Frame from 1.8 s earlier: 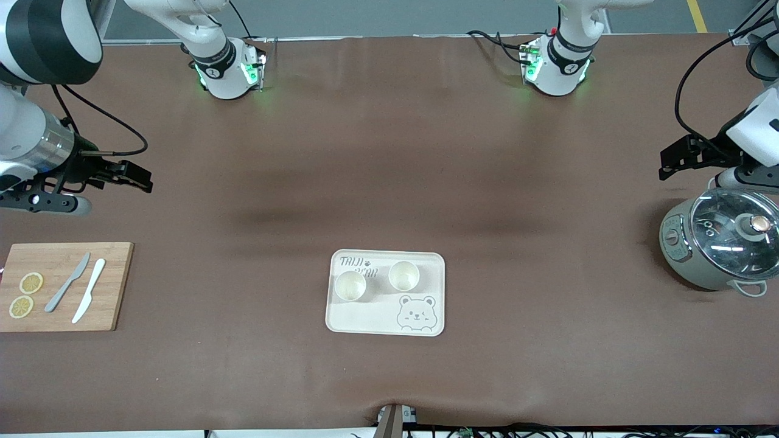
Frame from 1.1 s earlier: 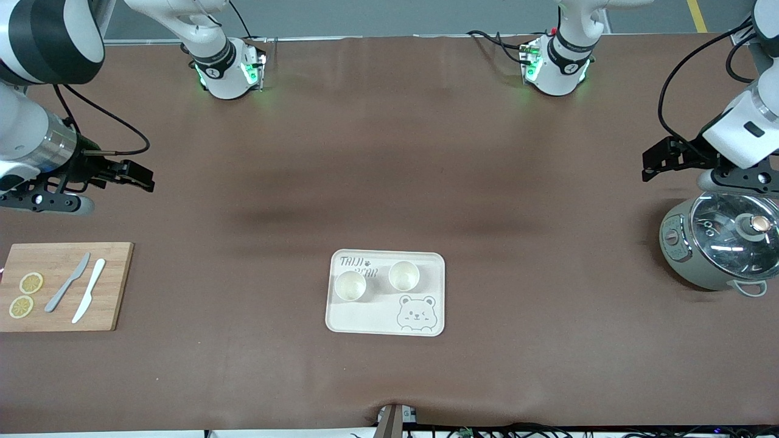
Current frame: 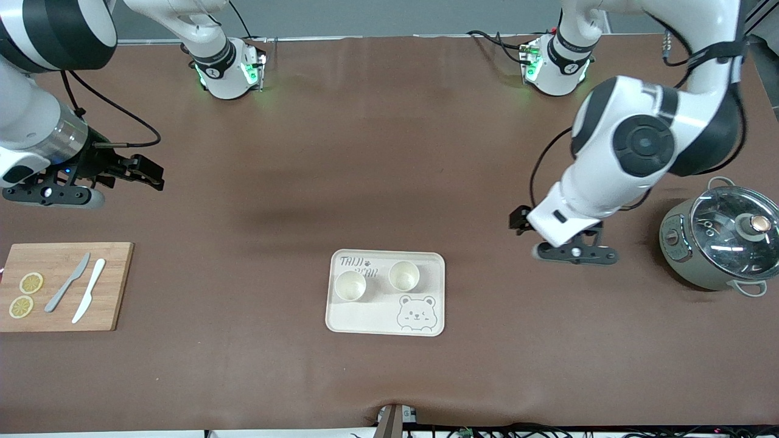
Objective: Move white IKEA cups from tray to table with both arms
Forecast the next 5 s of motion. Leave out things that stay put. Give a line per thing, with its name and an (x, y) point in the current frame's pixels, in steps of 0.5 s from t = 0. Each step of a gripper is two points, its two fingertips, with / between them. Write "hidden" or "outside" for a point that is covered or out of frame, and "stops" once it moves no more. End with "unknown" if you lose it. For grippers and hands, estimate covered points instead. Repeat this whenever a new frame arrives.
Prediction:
robot's left gripper: (518, 232)/(561, 236) (465, 253)/(506, 255) (439, 258)/(478, 258) (421, 267)/(458, 266) (409, 273)/(444, 272) (404, 277)/(439, 276) stops

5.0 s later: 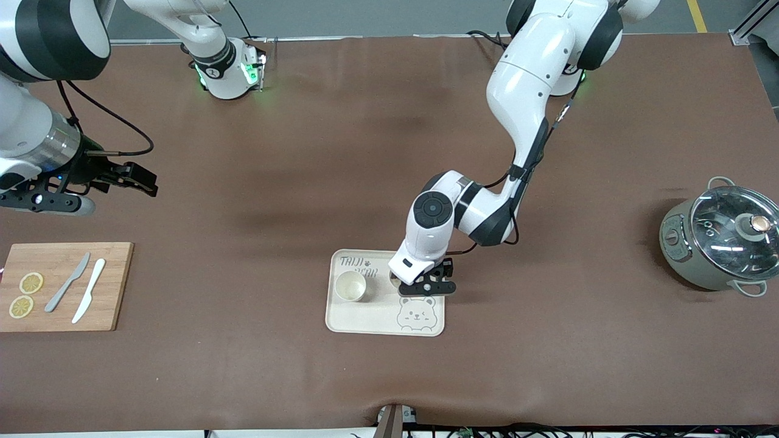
white cup: (404, 276) (404, 276) (404, 276) (405, 276) (409, 269) (432, 257) (486, 247) (516, 241) (540, 234) (551, 227) (550, 225)
robot's left gripper: (403, 280)/(435, 279) (413, 281)/(422, 280) (416, 281)/(417, 280) (416, 280)/(418, 280) (424, 270)/(425, 270) (445, 262)/(446, 262) (500, 251)/(501, 251) (526, 247)/(527, 247) (559, 241)/(560, 241) (563, 233)/(564, 233) (561, 231)/(562, 231)
robot's right gripper: (110, 189)/(155, 192) (106, 190)/(151, 193) (107, 217)/(150, 221) (82, 241)/(125, 248) (77, 235)/(120, 243) (86, 230)/(130, 236) (149, 237)/(189, 250) (242, 249)/(272, 270) (306, 254)/(330, 277) (312, 260)/(336, 282) (319, 264)/(343, 286)

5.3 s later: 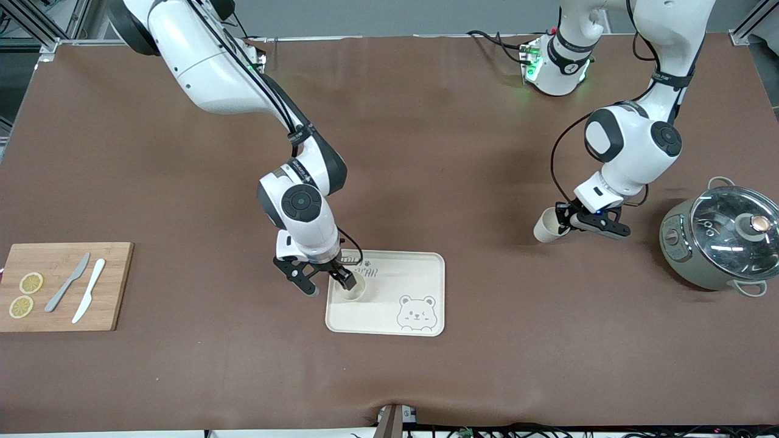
white cup: (352, 286) (351, 286) (348, 285) (345, 284) (342, 282) (337, 279) (268, 253) (200, 230) (185, 228) (171, 227) (175, 236)
robot's left gripper: (561, 232)/(562, 232) (561, 230)/(562, 231) (561, 226)/(563, 226) (561, 225)/(562, 225) (557, 223)/(568, 227) (557, 223)/(569, 228) (553, 221)/(576, 229) (551, 219)/(582, 230) (553, 221)/(584, 232) (560, 212)/(591, 224) (594, 196)/(632, 206)
robot's right gripper: (322, 264)/(346, 285) (323, 264)/(347, 284) (331, 271)/(341, 280) (336, 277)/(337, 278) (337, 278)/(337, 278) (330, 273)/(331, 274) (255, 247)/(256, 248) (186, 226)/(187, 227) (163, 220)/(164, 220) (149, 226)/(151, 226) (164, 240)/(165, 240)

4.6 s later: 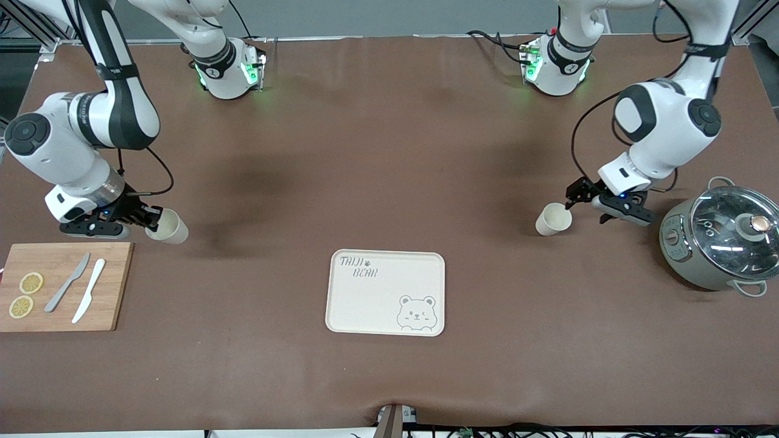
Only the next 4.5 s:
white cup: (167, 226) (179, 240) (190, 253) stops
robot's left gripper: (567, 208)/(599, 221) (603, 190)/(641, 200) (627, 182)/(670, 190) (638, 177)/(685, 183) (648, 171)/(697, 175) (662, 167)/(714, 170) (654, 167)/(708, 170) (649, 165)/(701, 170) (649, 167)/(701, 172) (651, 171)/(704, 176)
robot's right gripper: (153, 228)/(154, 228) (169, 245)/(170, 245) (178, 254)/(179, 254) (180, 256)/(181, 256) (169, 255)/(189, 256) (156, 246)/(188, 248) (109, 186)/(148, 187) (67, 140)/(115, 140) stops

